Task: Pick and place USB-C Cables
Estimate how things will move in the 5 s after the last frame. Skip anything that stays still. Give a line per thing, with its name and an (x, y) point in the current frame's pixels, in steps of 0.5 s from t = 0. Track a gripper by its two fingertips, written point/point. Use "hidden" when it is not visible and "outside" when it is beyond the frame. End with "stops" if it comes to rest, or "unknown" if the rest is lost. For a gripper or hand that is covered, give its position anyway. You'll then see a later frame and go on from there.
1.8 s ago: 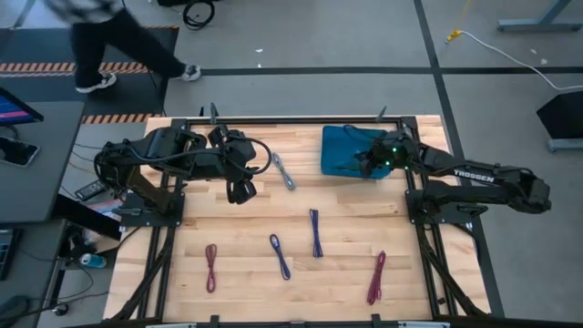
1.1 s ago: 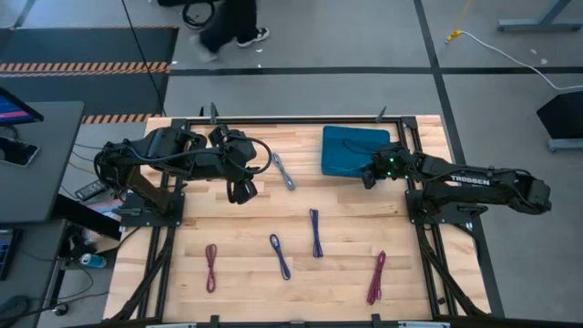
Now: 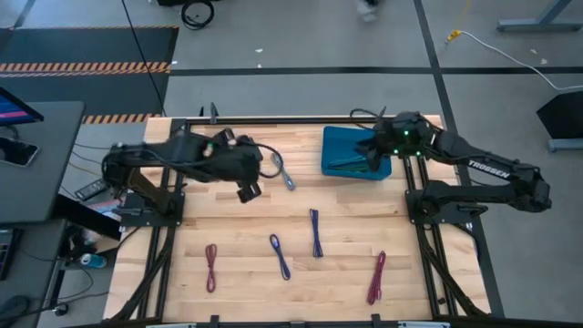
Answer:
gray coiled cable: (284, 171) (284, 171) (284, 171) (284, 171) (284, 171) (285, 172) (291, 166) (296, 154) (285, 140) (274, 134) (284, 140)
robot's left gripper: (250, 158)/(256, 170) (275, 181)/(273, 192) (284, 166)/(281, 175) (286, 175)/(281, 183) (289, 178)/(284, 186) (291, 178)/(287, 186) (294, 178)/(294, 179) (295, 154)/(295, 154) (285, 129)/(285, 129) (281, 132)/(281, 132) (286, 135)/(286, 135)
robot's right gripper: (352, 149)/(356, 144) (353, 143)/(349, 137) (360, 142)/(354, 136) (365, 139)/(358, 133) (371, 145)/(363, 139) (375, 150)/(366, 143) (376, 151)/(368, 144) (384, 152)/(375, 145) (358, 149)/(354, 142) (321, 137)/(321, 130) (288, 129)/(288, 115)

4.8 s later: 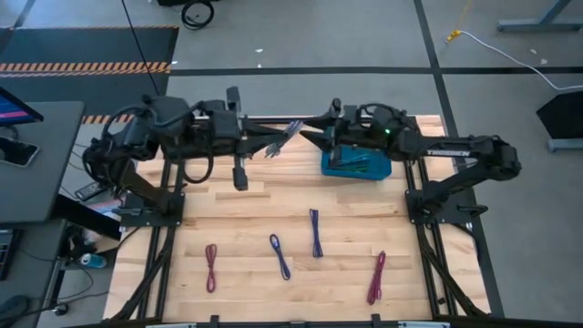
gray coiled cable: (284, 139) (284, 141) (283, 143) (289, 145) (295, 144) (301, 144) (306, 143) (313, 131) (327, 135) (342, 139) (349, 146)
robot's left gripper: (286, 134)/(286, 134) (286, 136)/(286, 136) (286, 137)/(286, 137) (292, 141)/(292, 141) (306, 144)/(306, 144) (307, 136)/(307, 136) (307, 138)/(307, 139) (283, 149)/(283, 154) (262, 180)/(262, 181) stops
robot's right gripper: (300, 131)/(301, 120) (277, 141)/(275, 125) (287, 160)/(281, 142) (283, 155)/(279, 137) (285, 158)/(279, 140) (288, 170)/(281, 152) (285, 163)/(285, 161) (298, 139)/(297, 138) (339, 149)/(339, 148) (349, 147)/(349, 146) (357, 152)/(357, 151)

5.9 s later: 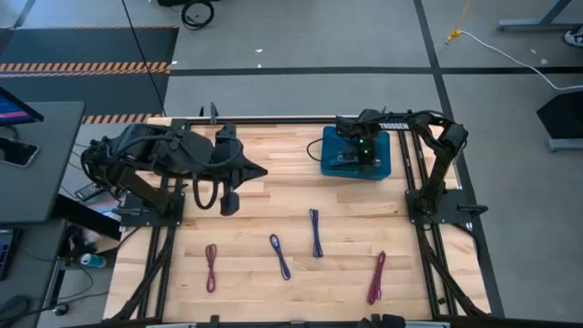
teal plastic bin: (355, 153) (355, 153) (355, 153) (355, 153) (355, 153) (355, 153) (355, 153) (355, 153) (355, 154) (355, 152) (344, 141)
gray coiled cable: (359, 162) (358, 162) (358, 161) (358, 161) (358, 161) (358, 161) (358, 161) (358, 161) (357, 162) (356, 161) (350, 148)
green coiled cable: (349, 168) (349, 168) (349, 168) (349, 168) (349, 168) (349, 168) (349, 168) (349, 168) (348, 168) (349, 167) (342, 156)
teal coiled cable: (349, 161) (349, 161) (349, 161) (349, 161) (349, 161) (349, 161) (349, 161) (349, 161) (348, 162) (348, 161) (340, 149)
robot's left gripper: (267, 172)/(267, 173) (267, 170)/(267, 171) (271, 177)/(271, 178) (304, 160)/(304, 161) (321, 162)/(319, 175) (337, 162)/(334, 174) (332, 163)/(328, 175) (330, 161)/(328, 173) (327, 169)/(324, 181) (329, 170)/(329, 172) (319, 165)/(319, 165)
robot's right gripper: (368, 166)/(368, 165) (367, 163)/(368, 156) (346, 127)/(349, 119) (358, 100)/(360, 92) (385, 107)/(384, 99) (366, 114)/(366, 106) (360, 124)/(356, 116) (365, 133)/(358, 124) (365, 135)/(358, 125) stops

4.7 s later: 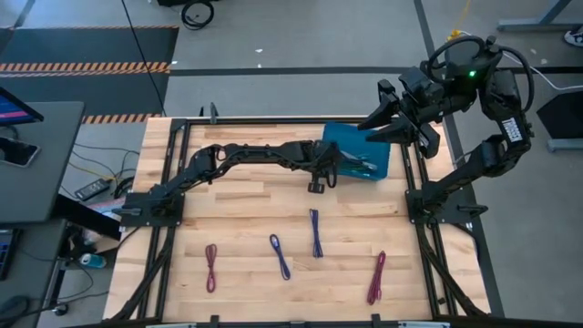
teal plastic bin: (355, 151) (337, 134) (297, 138) (277, 170) (276, 192) (279, 187) stops
gray coiled cable: (356, 160) (345, 139) (311, 138) (295, 167) (295, 190) (301, 185) stops
green coiled cable: (349, 167) (337, 149) (302, 153) (284, 190) (280, 211) (283, 204) stops
teal coiled cable: (348, 160) (335, 142) (300, 146) (285, 177) (284, 194) (289, 189) stops
robot's left gripper: (328, 169)/(328, 169) (314, 158)/(315, 158) (279, 164)/(279, 164) (259, 197)/(259, 197) (251, 222)/(251, 222) (257, 213)/(257, 214) (258, 208)/(258, 210) (263, 194)/(265, 203) (235, 139)/(241, 147) (221, 122)/(227, 131) (221, 121)/(226, 130)
robot's right gripper: (367, 139)/(359, 129) (368, 142)/(360, 131) (378, 144)/(369, 134) (384, 145)/(374, 133) (383, 143)/(373, 132) (379, 143)/(370, 132) (378, 143)/(369, 133) (379, 147)/(369, 136) (368, 184)/(369, 177) (380, 245)/(387, 239) (379, 285)/(389, 283)

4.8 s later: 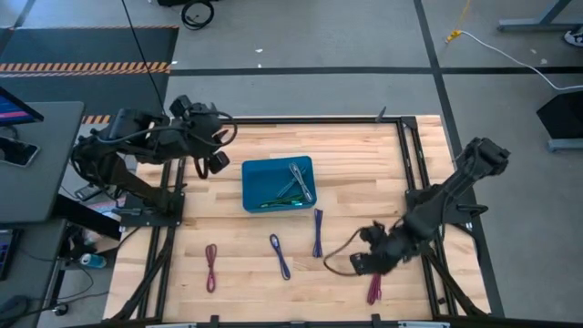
maroon coiled cable: (376, 278) (376, 278) (375, 278) (367, 276) (353, 259) (308, 177) (300, 150) (288, 176) (287, 184) (287, 193) (286, 200)
robot's right gripper: (364, 273)/(372, 271) (377, 283)/(388, 283) (371, 281)/(387, 280) (367, 279)/(378, 279) (348, 270)/(348, 270) (308, 180)/(308, 179) (299, 154)/(299, 154) (288, 179)/(288, 178) (282, 199)/(281, 199) (286, 198)/(286, 197) (284, 196)/(281, 190)

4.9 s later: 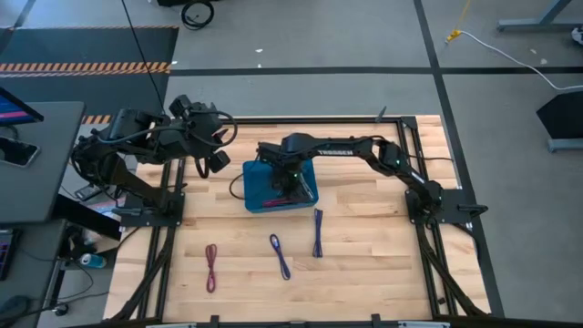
gray coiled cable: (302, 182) (302, 182) (302, 182) (302, 182) (302, 182) (301, 183) (299, 184) (297, 185) (290, 183) (288, 185) (286, 189)
robot's right gripper: (287, 201)/(284, 195) (282, 181)/(280, 176) (297, 181)/(296, 176) (291, 177)/(293, 171) (291, 177)/(295, 171) (296, 178)/(301, 171) (296, 184)/(301, 178) (291, 178)/(291, 178) (282, 183)/(282, 183) (281, 198)/(280, 198) (278, 202)/(275, 197)

